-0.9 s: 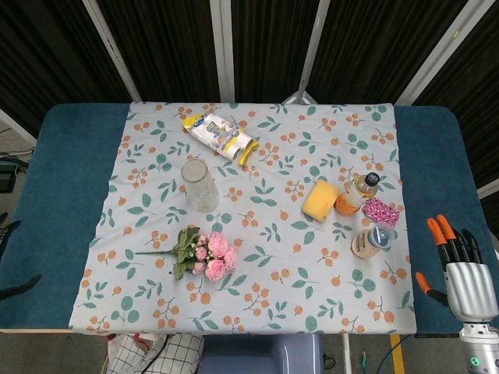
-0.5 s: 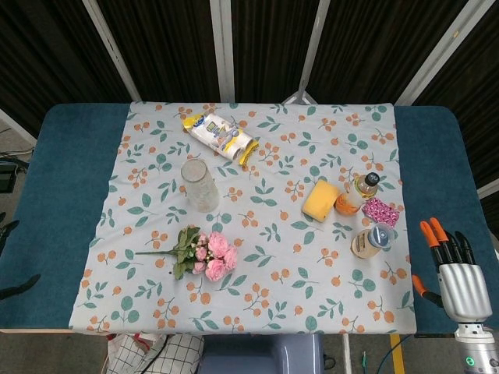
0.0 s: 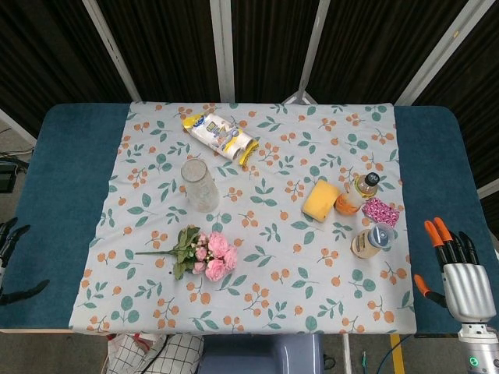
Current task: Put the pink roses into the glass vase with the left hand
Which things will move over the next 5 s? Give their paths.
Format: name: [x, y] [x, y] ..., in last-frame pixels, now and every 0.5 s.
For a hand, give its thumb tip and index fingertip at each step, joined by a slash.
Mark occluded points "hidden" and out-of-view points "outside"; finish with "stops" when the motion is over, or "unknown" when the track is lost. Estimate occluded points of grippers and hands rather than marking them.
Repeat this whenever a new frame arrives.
pink rose bouquet: [202, 254] [202, 254] [202, 254] [202, 254] [202, 254] [202, 254] [201, 253] [202, 253] [207, 253] [209, 232] [214, 182]
left robot hand: [48, 281]/[30, 226] [79, 267]/[68, 210] [141, 265]/[143, 211] [172, 272]/[177, 221] [194, 275]/[203, 226] [202, 275]/[211, 229] [202, 267]/[207, 235] [202, 262]/[207, 237] [208, 261]/[210, 236] [201, 245]/[204, 209] [196, 202]/[198, 157]
right robot hand: [416, 277]/[427, 222] [417, 276]/[430, 221] [417, 276]/[430, 221] [419, 274]/[432, 220] [420, 273]/[435, 220] [421, 273]/[436, 220] [422, 273]/[438, 219] [423, 273]/[438, 219] [423, 273]/[438, 219] [424, 273]/[441, 218] [428, 271]/[446, 217]

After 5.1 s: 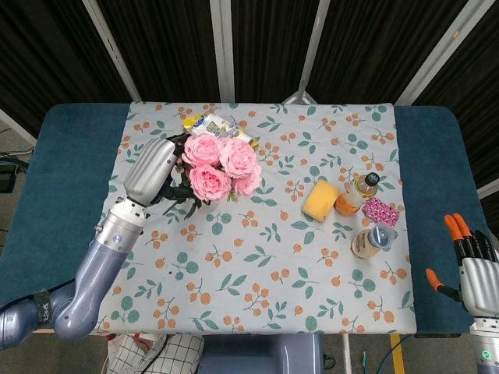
pink rose bouquet: [215, 171] [219, 136] [223, 120] [230, 116] [235, 120] [237, 135] [221, 155] [207, 169] [174, 168] [167, 168] [167, 168]
left robot hand: [196, 192]/[197, 146] [202, 155]/[196, 113] [208, 139]/[202, 98] [215, 134]/[210, 94] [218, 137]/[216, 97] [216, 149]/[220, 106] [197, 164]/[220, 118] [176, 181]/[198, 128] [140, 185]/[152, 130] [119, 198]/[114, 149] [72, 242]/[58, 194]
right robot hand: [429, 270]/[447, 217] [439, 268]/[461, 215] [444, 268]/[468, 216] [445, 268]/[470, 217] [446, 268]/[471, 217] [447, 268]/[473, 217] [448, 268]/[473, 217] [444, 269]/[471, 217] [441, 269]/[466, 217] [437, 271]/[461, 218] [434, 273]/[454, 219]

